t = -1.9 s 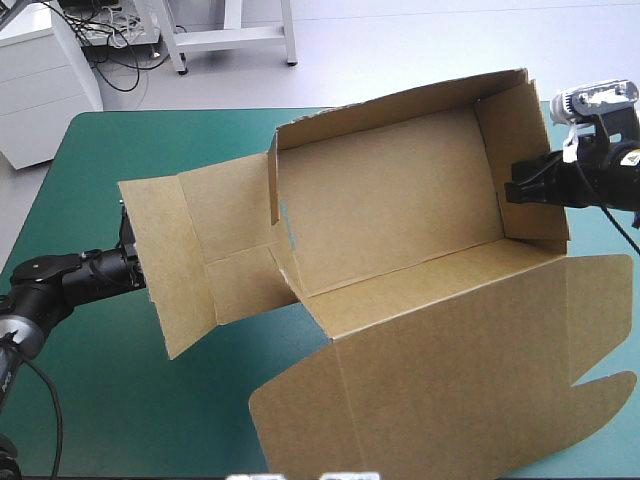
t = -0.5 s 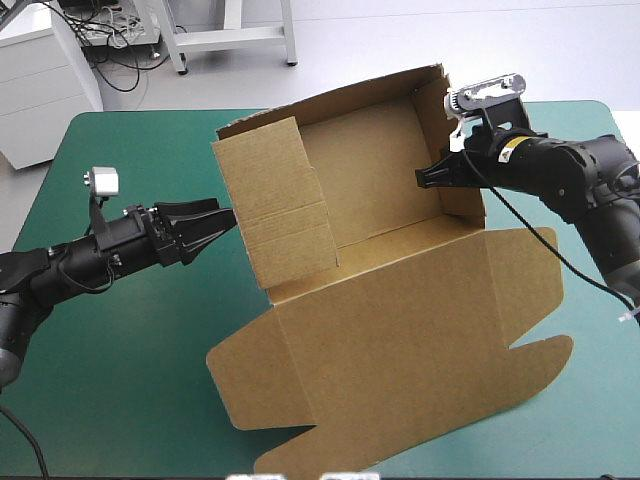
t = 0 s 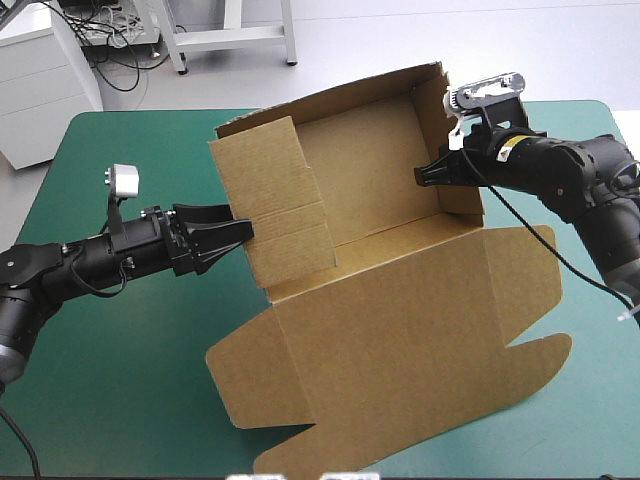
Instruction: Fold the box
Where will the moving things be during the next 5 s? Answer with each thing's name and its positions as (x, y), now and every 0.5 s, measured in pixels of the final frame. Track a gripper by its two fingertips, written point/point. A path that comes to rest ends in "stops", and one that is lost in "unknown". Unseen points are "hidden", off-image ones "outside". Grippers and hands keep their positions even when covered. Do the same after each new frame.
brown cardboard box: (382, 270) (384, 269) (385, 268) (367, 268) (352, 274) (342, 285) (341, 295) (344, 319) (347, 339) (346, 345) (345, 347)
left gripper: (254, 231)/(250, 224) (268, 218)/(265, 211) (281, 205)/(279, 198) (268, 203)/(261, 200) (258, 209)/(249, 208) (252, 218)/(241, 217) (249, 224)/(239, 224) (256, 243)/(247, 243) (264, 261)/(255, 261) (275, 264)/(249, 262) (267, 274)/(233, 269)
right gripper: (441, 178)/(451, 177) (444, 175)/(454, 174) (447, 173)/(457, 172) (436, 172)/(446, 171) (421, 176)/(430, 175) (411, 184)/(421, 183) (411, 194)/(421, 193) (417, 223)/(426, 222) (422, 247)/(431, 247) (412, 259)/(440, 254) (403, 258)/(448, 249)

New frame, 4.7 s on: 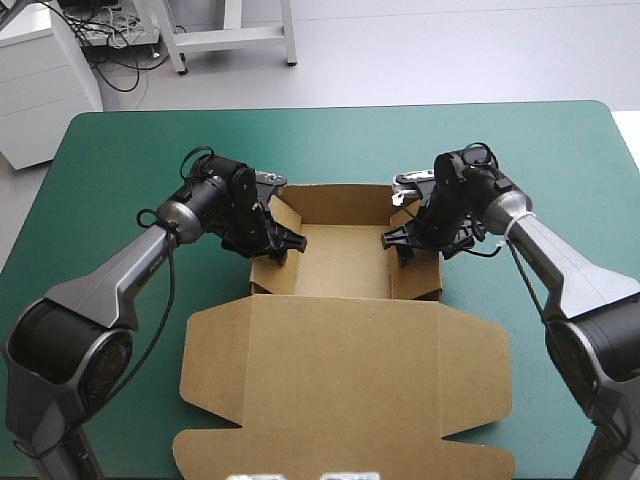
brown cardboard box: (345, 347) (345, 347) (345, 347) (345, 347) (345, 347) (348, 348) (355, 353) (383, 347) (446, 322) (508, 298) (546, 280)
left gripper: (282, 264)/(242, 259) (254, 283)/(226, 278) (226, 302)/(210, 297) (197, 322)/(193, 318) (162, 407)/(158, 402) (152, 422)/(148, 417) stops
right gripper: (402, 265)/(446, 256) (403, 251)/(449, 243) (404, 238)/(452, 229) (405, 224)/(455, 216) (403, 242)/(449, 234) (408, 249)/(441, 244) (418, 250)/(430, 247) (442, 244)/(453, 242) (510, 229)/(521, 229) (577, 213)/(589, 215) (625, 197)/(635, 202)

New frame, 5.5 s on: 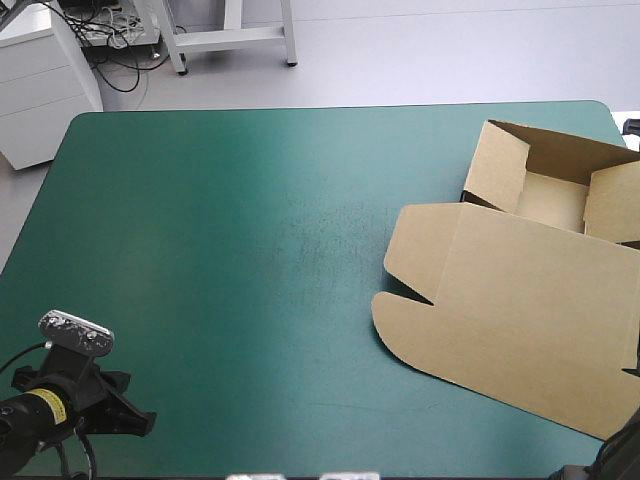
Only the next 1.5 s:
left gripper: (152, 422)/(148, 417) (152, 422)/(148, 417) (153, 418)/(143, 400) (154, 411)/(134, 372)
right gripper: (638, 153)/(638, 160) (567, 146)/(602, 153) (535, 205)/(583, 214) (527, 305)/(577, 315)

